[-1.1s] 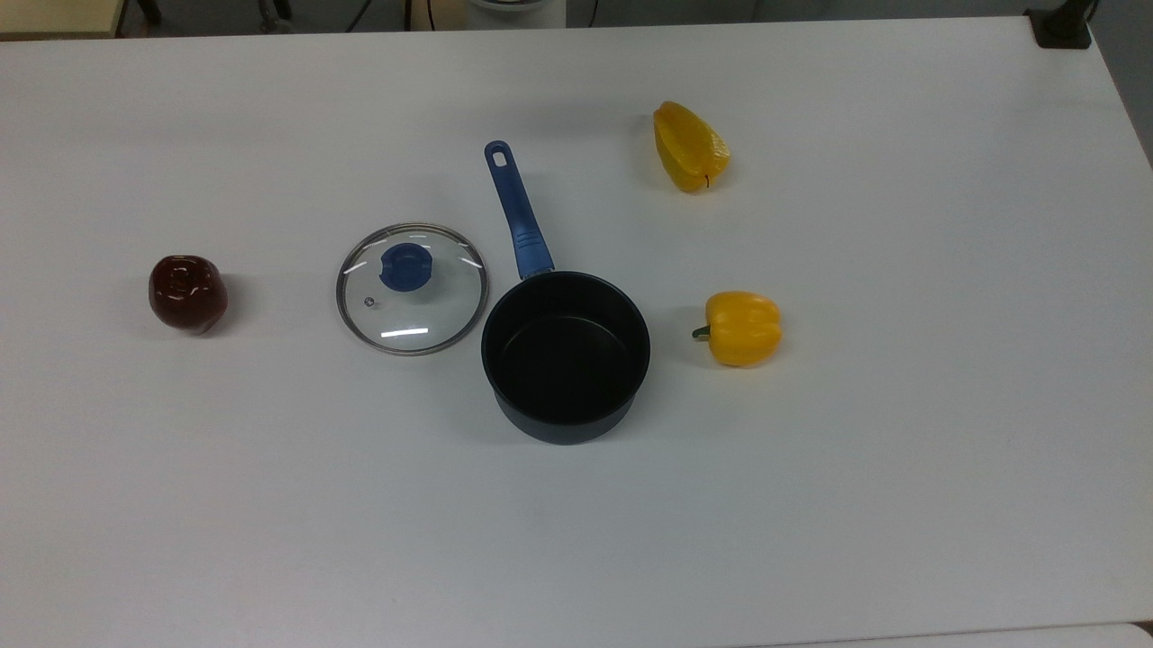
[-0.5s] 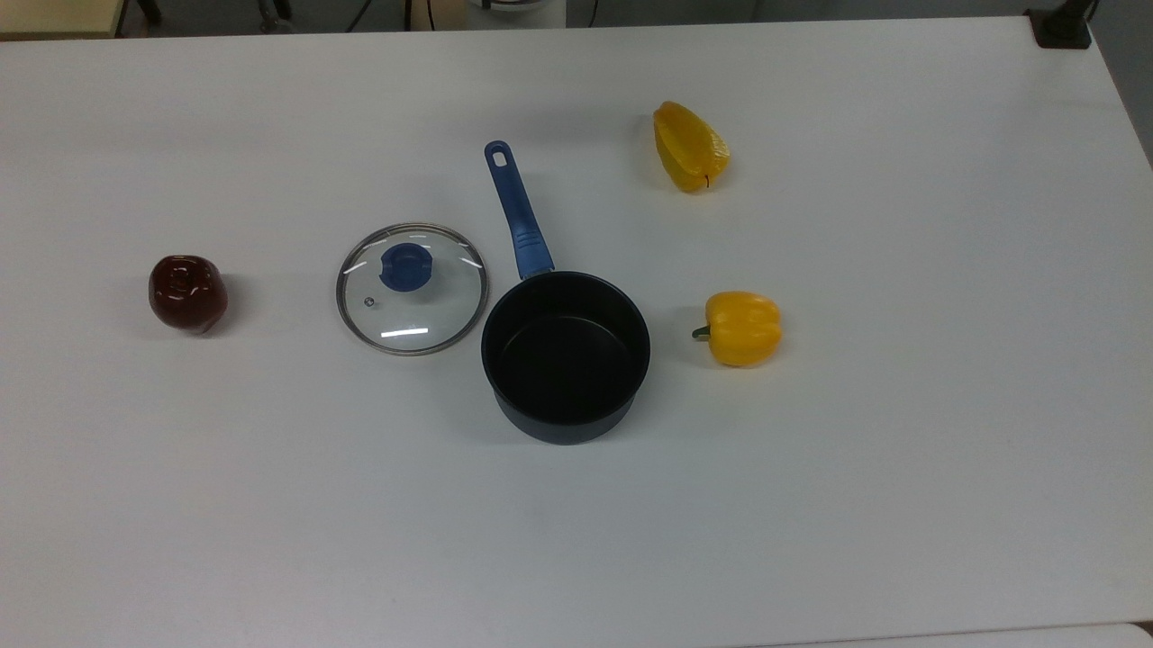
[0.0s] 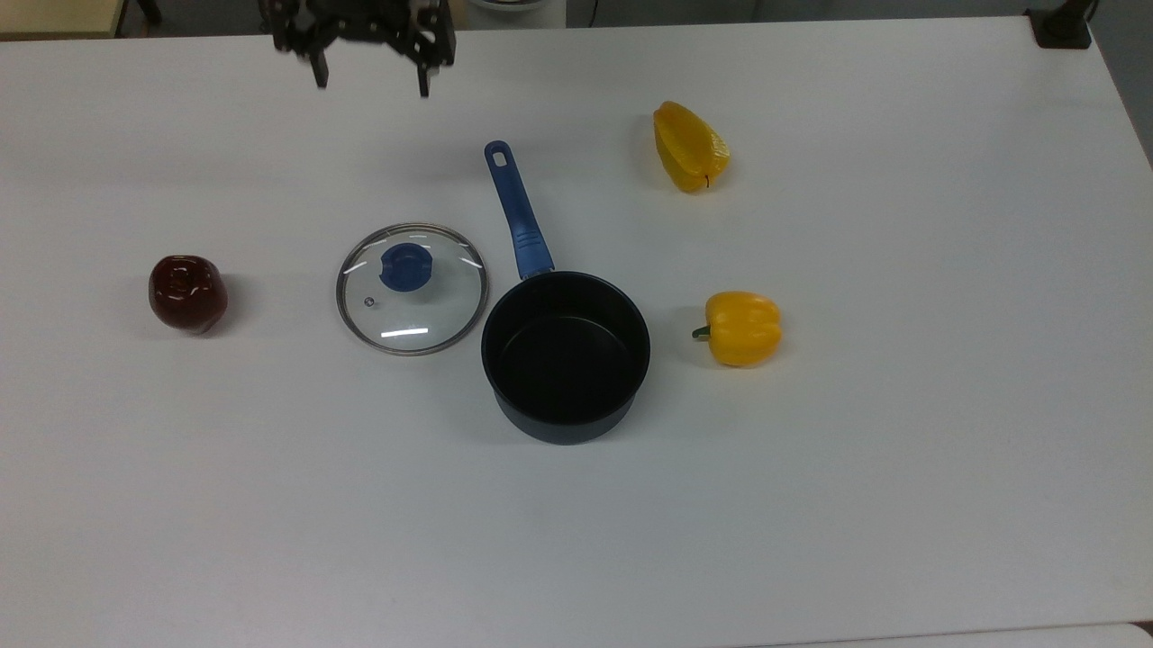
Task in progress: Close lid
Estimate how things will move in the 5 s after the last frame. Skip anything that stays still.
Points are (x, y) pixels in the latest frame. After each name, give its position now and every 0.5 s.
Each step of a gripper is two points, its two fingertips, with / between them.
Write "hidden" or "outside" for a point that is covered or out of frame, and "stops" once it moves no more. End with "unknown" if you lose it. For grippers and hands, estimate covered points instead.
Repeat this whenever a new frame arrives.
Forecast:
glass lid with blue knob: (413, 288) (413, 288) (413, 288) (413, 288) (414, 286) (407, 276) (408, 273) (516, 298) (555, 332) (559, 346) (559, 346)
black two-finger gripper: (322, 86)/(425, 95) (318, 202)/(411, 203) (350, 262)/(435, 257) (371, 272)/(448, 267) (378, 283)/(439, 279) (371, 272)/(430, 268) (370, 265)/(435, 260) (484, 289)/(551, 272) (526, 323)/(590, 305) (530, 335)/(593, 319) (531, 335)/(593, 319)

